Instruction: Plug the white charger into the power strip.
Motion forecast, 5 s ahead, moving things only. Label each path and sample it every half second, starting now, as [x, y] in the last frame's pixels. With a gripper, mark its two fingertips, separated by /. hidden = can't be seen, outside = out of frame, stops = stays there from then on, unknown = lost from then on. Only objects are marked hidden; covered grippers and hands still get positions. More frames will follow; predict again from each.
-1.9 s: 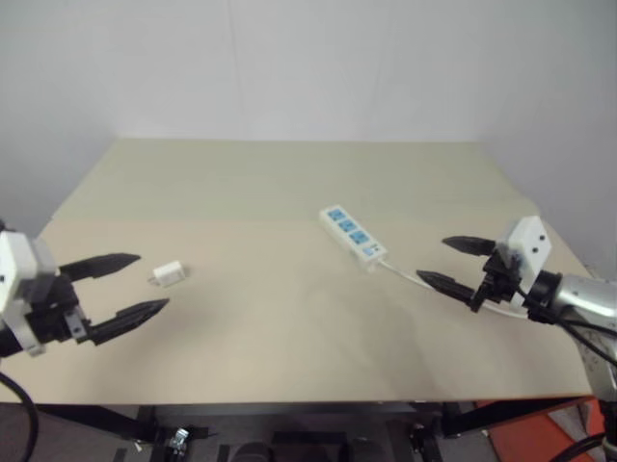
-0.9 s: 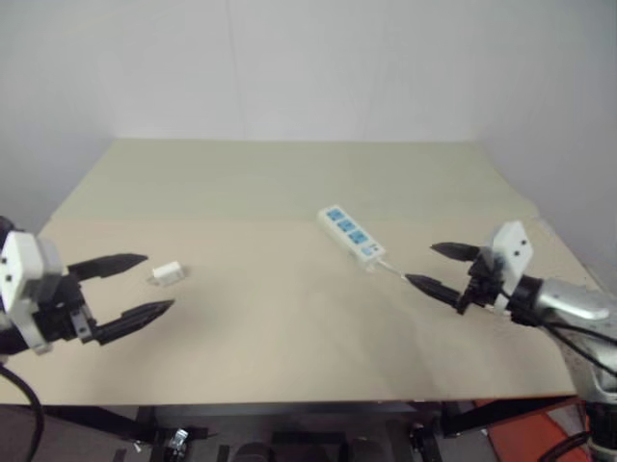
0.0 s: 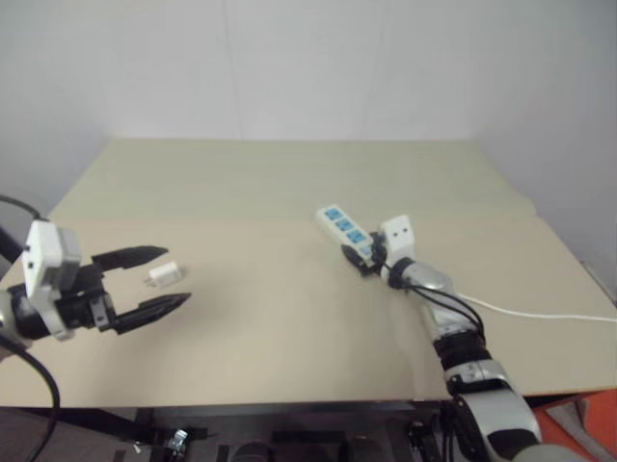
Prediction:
white charger: [165, 275] [159, 277] [155, 279] [153, 280] [153, 280] [153, 280] [150, 279] [150, 279] [150, 279] hidden [157, 278]
white power strip with blue sockets: [349, 236] [345, 235] [340, 233] [335, 234] [312, 276] [298, 309] [292, 315] stops
left gripper: [169, 250]/[192, 294] [168, 256]/[191, 300] [168, 256]/[191, 300] [168, 257]/[192, 301] [166, 251]/[186, 296] [160, 242]/[175, 286] [134, 234]/[150, 269] [139, 251]/[153, 282] [145, 261]/[155, 291] [157, 266]/[166, 295] [160, 271]/[166, 290]
right gripper: [368, 234]/[341, 245] [371, 241]/[345, 252] [366, 241]/[339, 251] [362, 244]/[334, 255] [348, 270]/[330, 299] [334, 293]/[324, 330] [327, 299]/[318, 336] stops

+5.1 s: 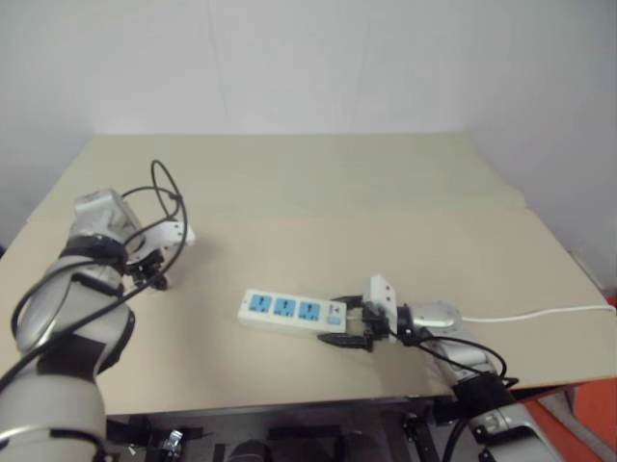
white charger: [157, 278] [169, 264] [246, 233] [277, 243] [284, 267] [291, 291] [299, 311] [305, 316] [305, 317] [301, 319] [300, 320]
white power strip with blue sockets: [292, 312] [292, 312] [289, 318] [285, 322] [283, 324] stops
left gripper: [160, 272]/[166, 289] [172, 260]/[177, 275] [251, 222]/[260, 241] [282, 231]/[293, 251] [288, 256]/[300, 274] [295, 280]/[308, 297] [303, 300]/[314, 318] [309, 306]/[319, 325] [308, 306]/[318, 325] [304, 308]/[313, 328] [303, 309]/[313, 328]
right gripper: [330, 300]/[317, 337] [330, 300]/[317, 337] [326, 303]/[316, 341] [320, 304]/[312, 343] [317, 305]/[311, 344] stops

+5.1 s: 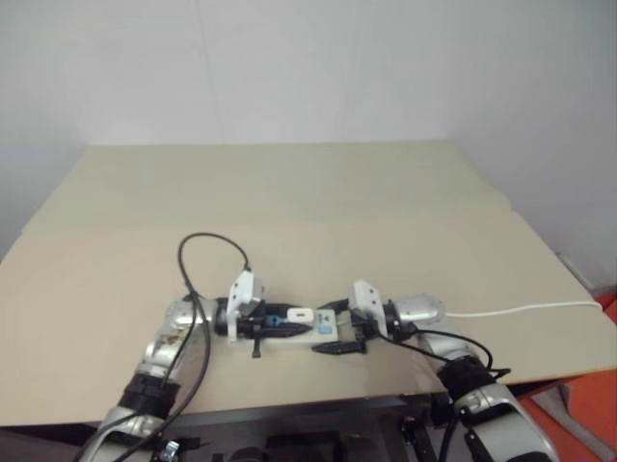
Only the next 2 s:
left gripper: [304, 309]/[313, 328] [297, 306]/[305, 336] [278, 297]/[284, 339] [237, 285]/[243, 328] [190, 270]/[197, 315]
right gripper: [317, 308]/[311, 348] [318, 309]/[313, 349] [324, 309]/[321, 351] [353, 304]/[353, 346] [401, 291]/[398, 333]

